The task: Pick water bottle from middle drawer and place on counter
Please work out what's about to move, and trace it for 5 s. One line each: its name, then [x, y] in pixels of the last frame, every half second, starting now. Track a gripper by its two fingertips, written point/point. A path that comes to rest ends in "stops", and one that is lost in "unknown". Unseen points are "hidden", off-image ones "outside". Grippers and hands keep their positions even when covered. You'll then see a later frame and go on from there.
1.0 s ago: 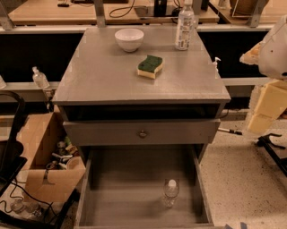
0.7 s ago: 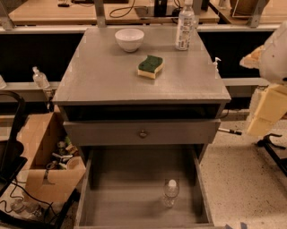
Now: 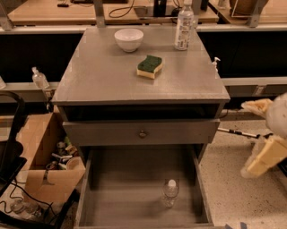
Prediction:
clear plastic water bottle: [170, 193] [170, 193] [170, 193] [170, 193] [170, 193] [170, 193] [167, 193] [161, 194] [154, 193] [155, 193] [158, 180]
robot gripper with yellow fingers: [242, 106]/[243, 174] [235, 123]/[238, 188] [228, 137]/[235, 200] [219, 144]/[224, 204] [204, 149]/[210, 205] [187, 160]/[192, 211] [174, 170]/[177, 209] [161, 178]/[163, 202] [152, 179]/[153, 199] [152, 179]/[153, 199] [155, 164]/[154, 187]

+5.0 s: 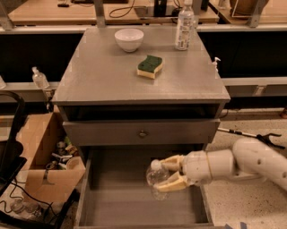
clear plastic water bottle: [158, 180] [175, 153] [179, 144] [188, 106] [195, 62] [194, 28] [194, 26] [194, 36] [194, 48] stops
robot gripper with yellow fingers: [155, 164]/[154, 187] [173, 137]/[169, 158] [178, 127]/[173, 148] [189, 90]/[181, 107] [196, 47]/[188, 62] [195, 15]/[187, 27] [193, 14]/[186, 23] [193, 25]/[186, 33] [194, 37]/[187, 44] [194, 39]/[187, 46] [194, 40]/[187, 47]

